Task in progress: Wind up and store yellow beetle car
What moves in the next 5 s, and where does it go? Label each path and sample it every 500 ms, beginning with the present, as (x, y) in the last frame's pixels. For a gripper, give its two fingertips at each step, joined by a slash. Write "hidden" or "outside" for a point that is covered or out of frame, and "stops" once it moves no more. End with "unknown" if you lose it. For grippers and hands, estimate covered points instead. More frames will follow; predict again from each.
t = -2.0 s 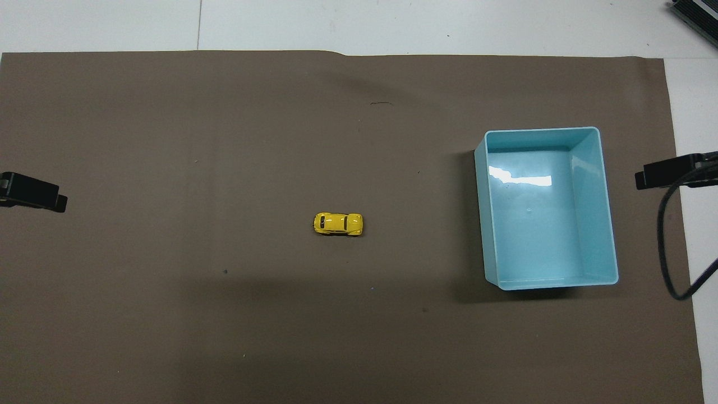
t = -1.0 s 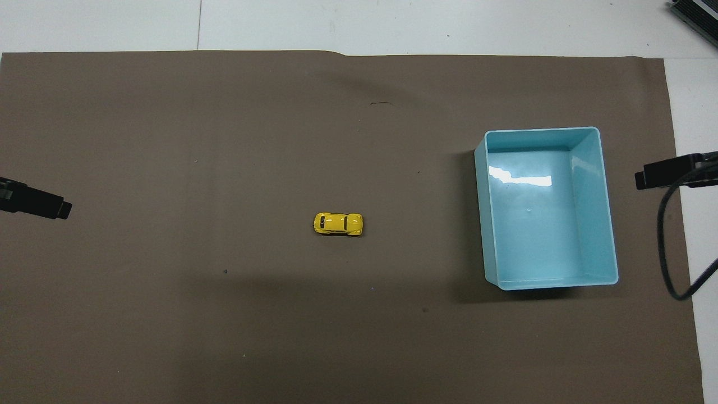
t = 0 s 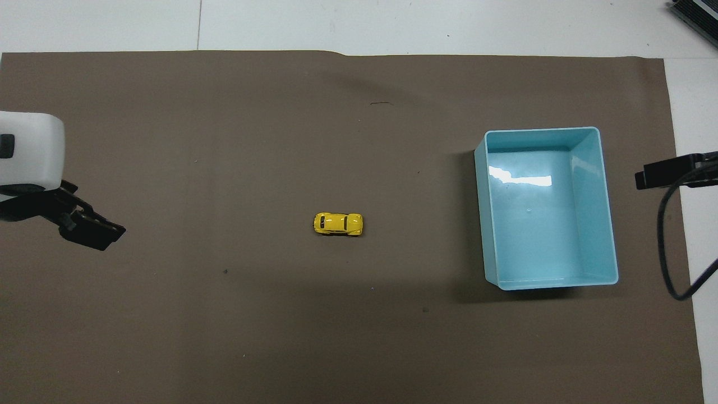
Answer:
yellow beetle toy car: (339, 224) (339, 224) (339, 224) (339, 224) (339, 224) (339, 224) (339, 224) (336, 223) (327, 222) (310, 221) (290, 218)
robot's left gripper: (115, 231)/(69, 193) (171, 225)/(141, 180) (207, 215)/(192, 168) (264, 208)/(258, 165) (306, 223)/(304, 182) (331, 240)/(326, 200) (338, 238)/(333, 211) (337, 233)/(334, 214) (323, 231)/(320, 212) (307, 229)/(304, 211) (288, 227)/(285, 209)

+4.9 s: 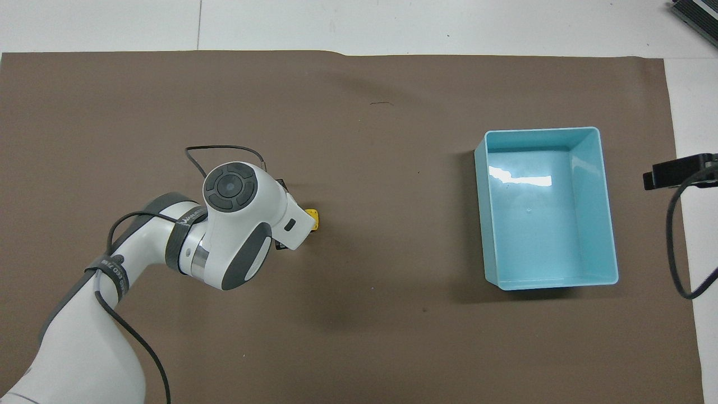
yellow beetle toy car: (294, 219) (279, 217) (261, 216) (253, 215) (285, 215) (425, 203) (454, 199) stops
robot's left gripper: (291, 228)/(289, 209) (273, 225)/(271, 207) (258, 222)/(256, 204) (240, 223)/(240, 203) (232, 231)/(229, 191) (234, 217)/(206, 186) (164, 188)/(118, 178) (118, 175)/(61, 176) (83, 188)/(19, 192) (69, 197)/(1, 201) (64, 197)/outside
robot's right gripper: (716, 178)/(650, 181) (717, 178)/(650, 181) (716, 180)/(649, 183) (715, 181)/(648, 184) (715, 181)/(649, 185) (710, 180)/(645, 188) (684, 184)/(625, 209) (625, 189)/(590, 239) (587, 187)/(576, 246) (522, 173)/(525, 225) (491, 169)/(495, 216)

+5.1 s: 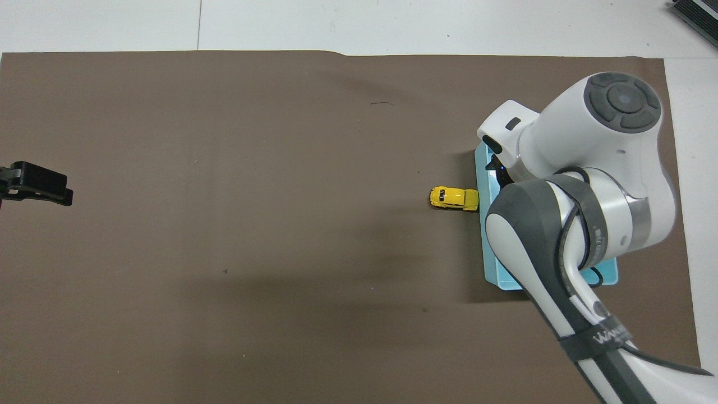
yellow beetle toy car: (454, 199) (454, 199) (454, 199) (454, 199) (454, 199) (453, 199) (442, 193) (453, 189) (495, 185) (528, 198) (542, 212)
robot's right gripper: (491, 170)/(494, 216) (479, 172)/(481, 216) (466, 171)/(468, 211) (460, 173)/(462, 211) (453, 181)/(455, 213) (452, 188)/(454, 206) (438, 183)/(438, 201) (446, 178)/(447, 197) (499, 173)/(498, 194) (528, 186)/(529, 207) (541, 201)/(544, 221)

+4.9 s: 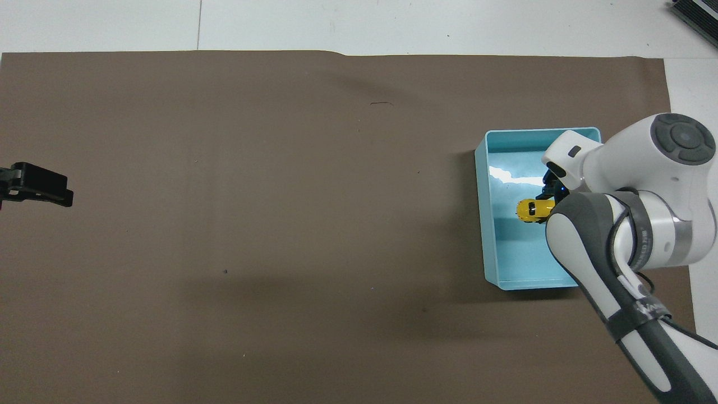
yellow beetle toy car: (543, 211) (536, 219) (528, 222) stops
robot's right gripper: (541, 200)/(543, 220) (534, 208)/(536, 227) (526, 210)/(529, 229) (520, 210)/(524, 230) (527, 191)/(533, 231) (544, 167)/(547, 211) (574, 151)/(562, 198) (610, 151)/(572, 188) (643, 168)/(587, 179) (685, 173)/(625, 175) (694, 165)/(632, 168)

